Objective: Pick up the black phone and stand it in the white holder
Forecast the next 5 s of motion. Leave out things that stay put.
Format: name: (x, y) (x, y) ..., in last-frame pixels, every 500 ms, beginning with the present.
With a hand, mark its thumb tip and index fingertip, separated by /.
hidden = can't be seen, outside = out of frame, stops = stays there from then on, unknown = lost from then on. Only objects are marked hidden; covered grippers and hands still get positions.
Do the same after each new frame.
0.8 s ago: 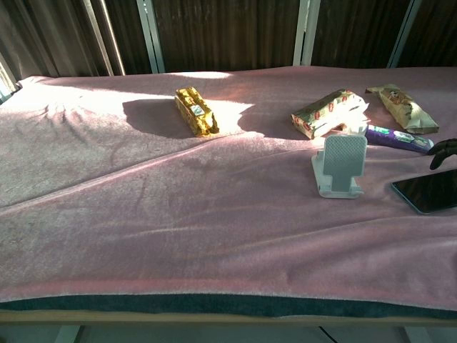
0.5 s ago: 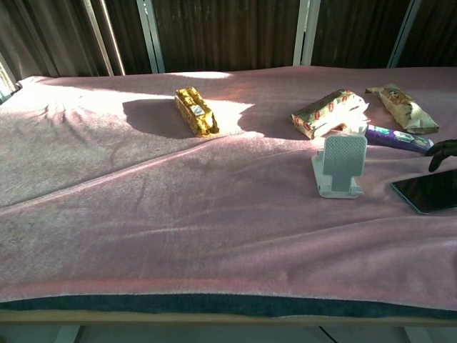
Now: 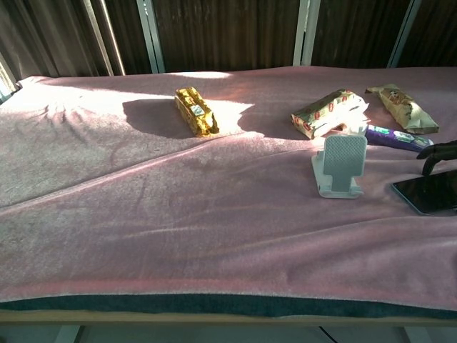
black phone: (442, 191) (449, 198) (451, 202) (451, 204) (447, 187) (434, 146) (374, 88) (351, 98) (350, 121) (351, 136) (351, 140)
right robot hand: (456, 209)/(426, 174) (456, 213)/(435, 180) (456, 217)/(437, 186) (456, 221)/(449, 187) (456, 203)/(450, 168) (456, 157)/(434, 116) (411, 84)/(361, 58) (386, 85)/(327, 68) (382, 106)/(324, 93) (380, 122)/(323, 109) (380, 127)/(323, 114)

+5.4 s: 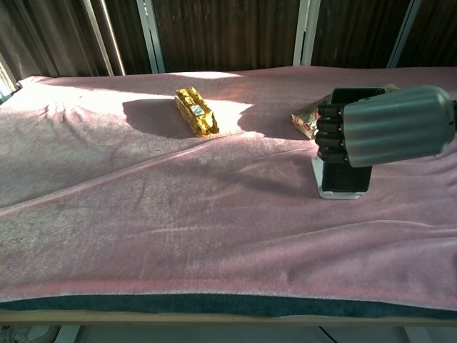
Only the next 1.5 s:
right robot hand: (381, 129)/(324, 115) (381, 127)/(324, 113) (384, 122)/(321, 105) (384, 118)/(318, 99)

